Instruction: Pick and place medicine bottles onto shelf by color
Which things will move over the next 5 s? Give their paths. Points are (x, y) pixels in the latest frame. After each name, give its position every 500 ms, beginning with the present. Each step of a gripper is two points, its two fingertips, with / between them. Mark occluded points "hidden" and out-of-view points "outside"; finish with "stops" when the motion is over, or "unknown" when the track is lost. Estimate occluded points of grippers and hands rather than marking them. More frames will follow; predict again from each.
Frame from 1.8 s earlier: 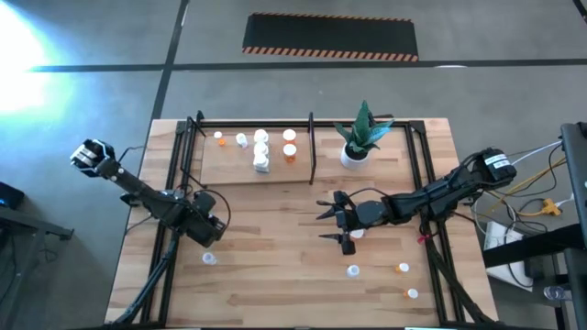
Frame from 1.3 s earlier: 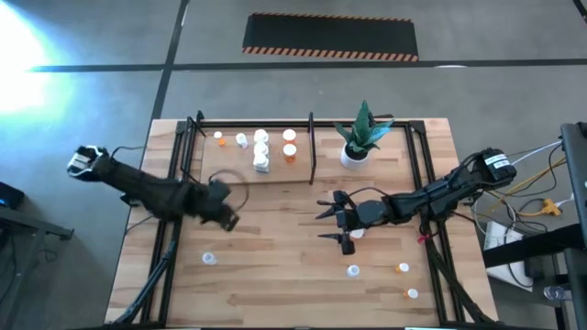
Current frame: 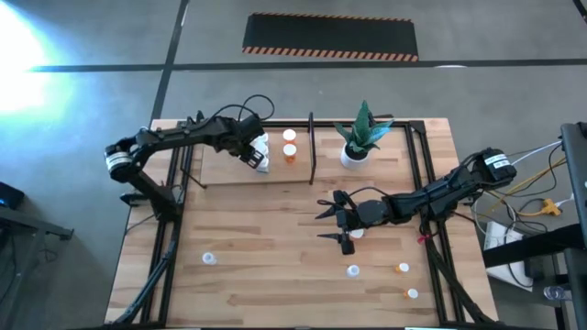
robot's left gripper: (240, 148)/(246, 153) (239, 148)/(247, 153) (236, 146)/(244, 152) (227, 166)/(234, 176) (208, 243)/(213, 254) (204, 253)/(212, 261) (202, 252)/(211, 259) (201, 255)/(206, 259) (233, 204)/(237, 209) (239, 169)/(243, 173) (237, 163)/(244, 170)

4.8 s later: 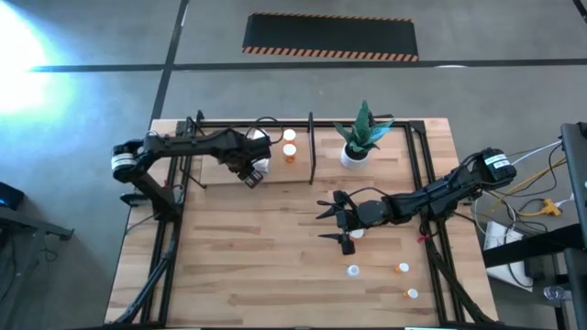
small white bottle: (353, 271) (353, 271) (353, 271) (353, 271) (353, 271) (353, 271) (353, 271) (353, 271) (331, 257) (277, 220) (246, 188)
robot's left gripper: (238, 165)/(243, 170) (236, 162)/(244, 170) (233, 157)/(242, 166) (248, 180)/(254, 193) (310, 249)/(307, 266) (354, 261)/(352, 277) (356, 263)/(354, 278) (358, 265)/(356, 276) (357, 269)/(356, 277) (285, 224)/(289, 231) (240, 176)/(246, 179)
robot's right gripper: (318, 234)/(316, 219) (318, 234)/(316, 219) (318, 234)/(316, 219) (325, 231)/(326, 216) (359, 245)/(358, 230) (366, 220)/(370, 205) stops

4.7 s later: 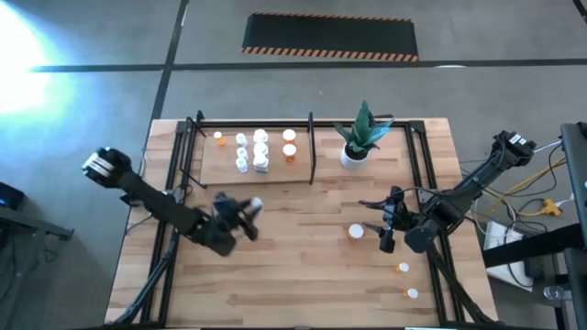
small white bottle: (255, 205) (239, 176) (240, 174) (241, 173) (246, 176) (257, 207) (264, 237) hidden hidden hidden hidden
robot's left gripper: (257, 200)/(262, 205) (238, 170)/(244, 173) (240, 170)/(246, 173) (238, 167)/(246, 169) (242, 170)/(253, 178) (257, 194)/(262, 207) (265, 232)/(262, 249) (261, 245)/(256, 256) (260, 250)/(254, 260) (261, 248)/(257, 258) (264, 234)/(263, 241)

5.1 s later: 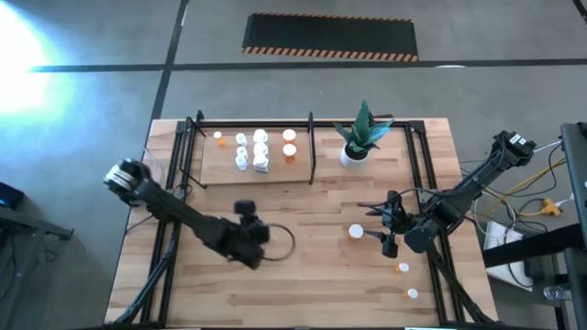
small white bottle: hidden (235, 180) (238, 174) (242, 169) (245, 171) (247, 171) (245, 170) (244, 170) (244, 170) hidden hidden
robot's left gripper: (264, 222)/(264, 228) (234, 173)/(240, 176) (233, 170)/(239, 172) (241, 165)/(247, 167) (244, 167)/(254, 172) (243, 165)/(253, 171) (240, 163)/(251, 169) (239, 163)/(250, 168) (238, 163)/(248, 169) (247, 161)/(255, 166) (249, 166)/(249, 166)

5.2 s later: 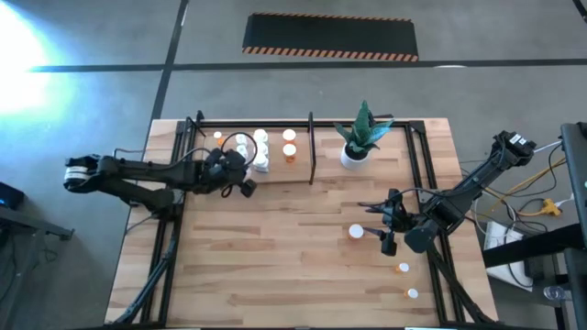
large orange bottle with white cap: (356, 233) (356, 233) (356, 233) (356, 233) (356, 233) (354, 234) (347, 238) (340, 242) (327, 240) (340, 242) (334, 240)
robot's left gripper: (248, 166)/(248, 166) (244, 168)/(244, 168) (241, 168)/(241, 168) (241, 165)/(241, 165) (258, 172)/(258, 172) (289, 225)/(289, 225) (292, 242)/(292, 242) stops
robot's right gripper: (364, 228)/(367, 213) (364, 228)/(367, 213) (364, 228)/(367, 213) (364, 228)/(367, 213) (365, 228)/(368, 213) (366, 235)/(369, 221) (361, 244)/(364, 227) (335, 249)/(336, 235) (314, 243)/(314, 233) (357, 247)/(357, 232) (341, 248)/(342, 239)

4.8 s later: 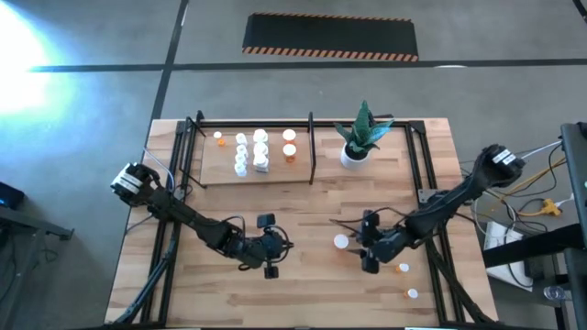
large orange bottle with white cap: (340, 243) (324, 236) (311, 230) (311, 230) (311, 230) (311, 230) (309, 230) (296, 183) (291, 168) stops
robot's left gripper: (294, 245)/(294, 245) (294, 245)/(294, 245) (295, 241)/(296, 246) (312, 224)/(317, 241) (313, 217)/(317, 234) (313, 221)/(317, 236) (314, 222)/(317, 233) (297, 174)/(304, 183) (289, 157)/(297, 163) stops
robot's right gripper: (349, 250)/(350, 238) (328, 243)/(328, 241) (308, 242)/(308, 242) (341, 256)/(341, 256) (348, 252)/(348, 252) stops

